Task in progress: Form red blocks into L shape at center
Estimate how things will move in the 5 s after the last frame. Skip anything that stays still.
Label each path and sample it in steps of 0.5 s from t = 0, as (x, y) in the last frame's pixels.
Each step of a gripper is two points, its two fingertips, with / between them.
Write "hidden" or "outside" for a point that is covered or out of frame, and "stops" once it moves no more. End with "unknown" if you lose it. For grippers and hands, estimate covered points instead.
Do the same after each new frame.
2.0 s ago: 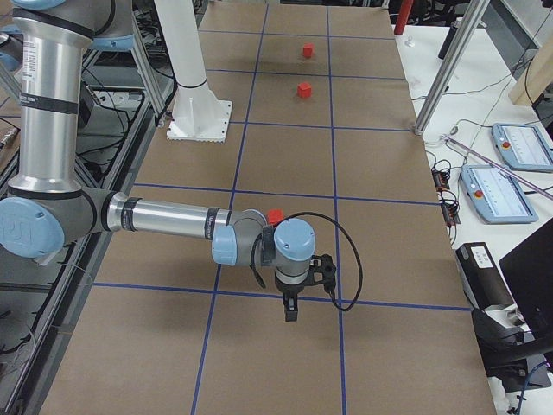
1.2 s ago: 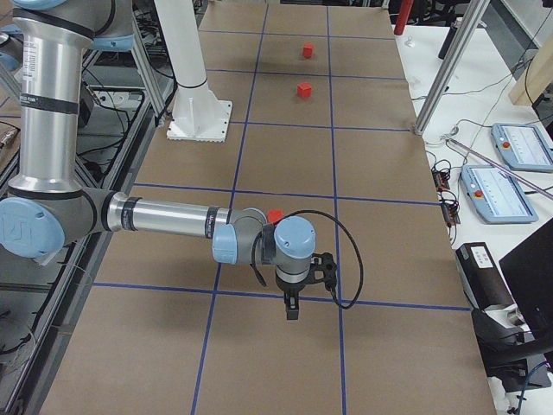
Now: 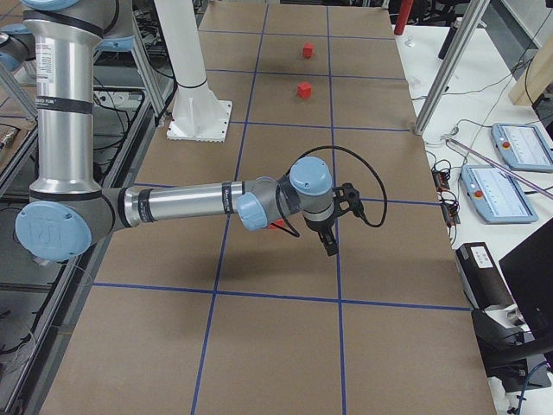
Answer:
red cube: (275, 219) (275, 219) (275, 219) (275, 219) (275, 219) (275, 219) (289, 198) (302, 151) (302, 133) (297, 127) (293, 121)
robot's right gripper: (319, 223)/(330, 250) (304, 201)/(309, 224) (283, 197)/(284, 217) (277, 204)/(279, 225) (275, 210)/(277, 229) (274, 211)/(276, 227) (289, 189)/(291, 200) (305, 135)/(306, 144) (298, 115)/(298, 123) (294, 115)/(293, 122) (293, 116)/(292, 123)

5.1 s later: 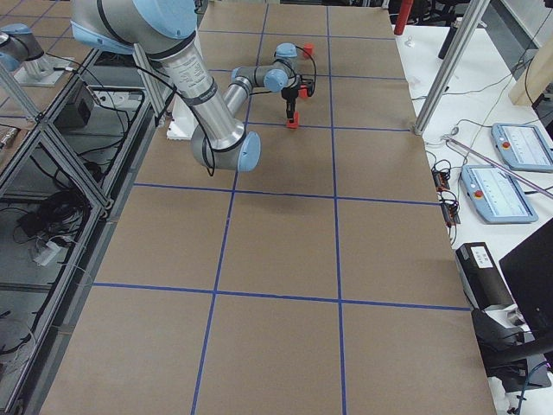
robot's left gripper: outside outside outside outside outside (328, 5)/(325, 11) (316, 34)/(319, 39) (308, 61)/(314, 69) (303, 75)/(309, 84) (307, 81)/(313, 91) (306, 83)/(312, 93)
robot's right gripper: (293, 117)/(292, 124) (293, 118)/(292, 125) (294, 113)/(293, 124) (300, 109)/(299, 121) (327, 118)/(327, 133) (348, 161)/(356, 180) (337, 214)/(345, 238) (321, 237)/(328, 263) (319, 240)/(326, 266) stops

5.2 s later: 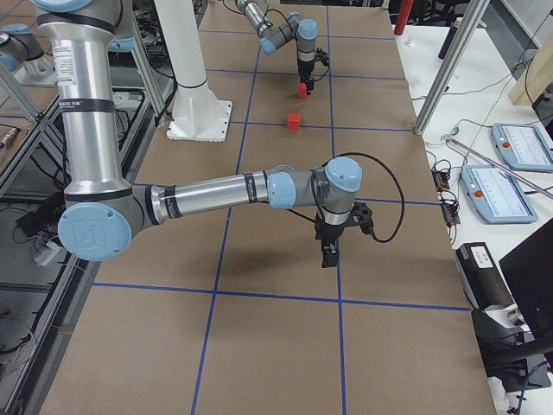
red cube: (304, 90) (306, 89) (310, 89) (320, 100) (316, 110) (311, 117) (308, 120) (305, 122) stops
robot's left gripper: (304, 85)/(310, 95) (306, 87)/(308, 94) (316, 84)/(316, 90) (323, 97)/(321, 105) (320, 110)/(318, 117) (314, 115)/(312, 123) (310, 117)/(309, 125) (309, 118)/(307, 126) stops

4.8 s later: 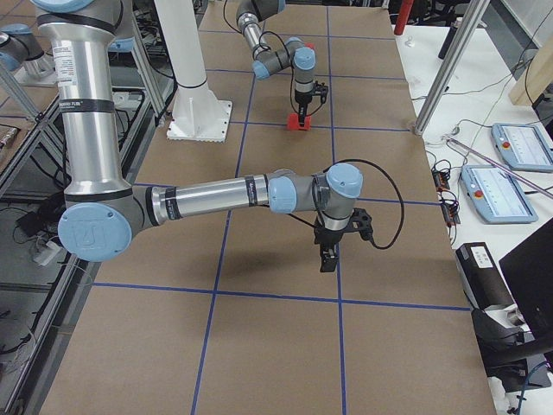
robot's left gripper: (307, 119)/(305, 127) (305, 120)/(304, 128) (305, 120)/(303, 128) (304, 120)/(303, 128) (301, 121)/(300, 128) (301, 119)/(299, 129) (303, 114)/(301, 126) (307, 91)/(304, 103) (317, 56)/(311, 67) (319, 30)/(313, 40) (316, 29)/(311, 38)

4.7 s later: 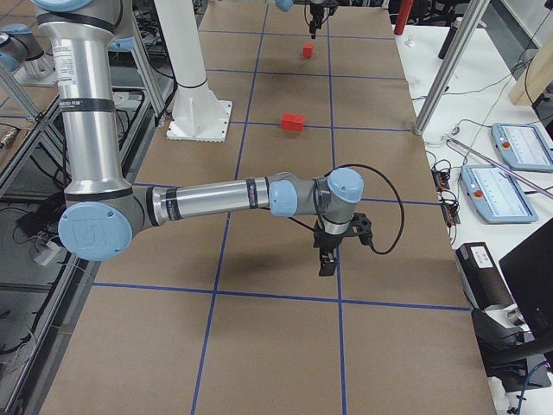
red cube: (308, 50) (308, 50) (308, 50) (308, 50) (308, 50) (308, 50) (309, 51) (329, 60) (324, 75) (322, 77) (319, 78)
robot's left gripper: (319, 27)/(313, 37) (315, 30)/(311, 39) (314, 38)/(312, 47) (313, 41)/(310, 49) (310, 46)/(309, 51) (310, 46)/(308, 51) (313, 47)/(311, 52) (332, 56)/(328, 60) (325, 78)/(319, 82) (321, 83)/(313, 86) (325, 76)/(314, 78)
robot's right gripper: (317, 249)/(323, 275) (320, 253)/(327, 279) (321, 255)/(328, 281) (321, 255)/(328, 281) (321, 255)/(328, 281) (322, 254)/(329, 280) (321, 254)/(329, 280) (321, 255)/(328, 281) (320, 256)/(327, 282) (318, 258)/(325, 284) (316, 260)/(322, 287)

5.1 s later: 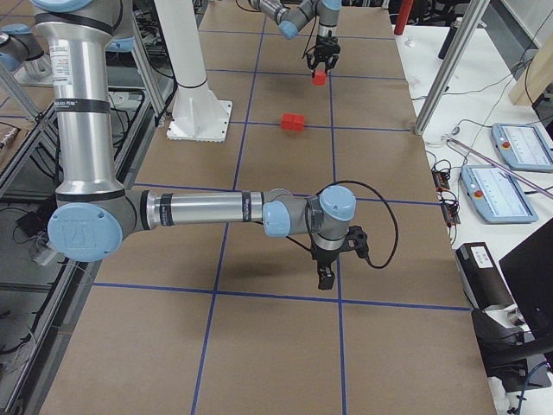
red cube: (319, 78) (314, 85) (309, 93) (305, 99) (303, 104) (300, 109) (299, 112) stops
robot's left gripper: (325, 76)/(314, 77) (324, 86)/(313, 85) (315, 97)/(305, 96) (310, 106)/(299, 105) (309, 111)/(298, 110) (308, 112)/(298, 111) (308, 113)/(297, 112) (307, 113)/(296, 112) (307, 113)/(296, 112) (308, 113)/(296, 112) (311, 111)/(297, 110)
robot's right gripper: (315, 261)/(322, 287) (314, 270)/(319, 298) stops

